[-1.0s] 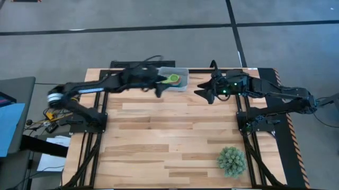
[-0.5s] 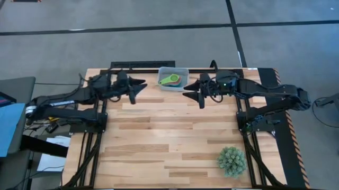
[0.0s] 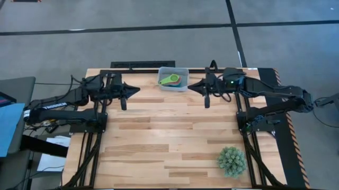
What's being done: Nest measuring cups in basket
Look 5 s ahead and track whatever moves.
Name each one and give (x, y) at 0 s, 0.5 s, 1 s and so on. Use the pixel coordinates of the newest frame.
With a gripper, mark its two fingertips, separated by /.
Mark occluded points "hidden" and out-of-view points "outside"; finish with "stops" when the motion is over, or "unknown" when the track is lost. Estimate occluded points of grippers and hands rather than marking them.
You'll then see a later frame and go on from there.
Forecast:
robot's left gripper: (140, 88)/(140, 88) (141, 99)/(141, 99) (139, 101)/(139, 101) (136, 103)/(136, 103) (137, 106)/(137, 106) (136, 106)/(136, 106) (132, 106)/(132, 106) (134, 112)/(134, 112) stops
robot's right gripper: (187, 88)/(187, 88) (195, 94)/(195, 93) (199, 97)/(199, 97) (206, 101)/(206, 101) (211, 110)/(211, 110) (210, 112)/(210, 112) (216, 112)/(216, 112) (215, 115)/(215, 115) stops

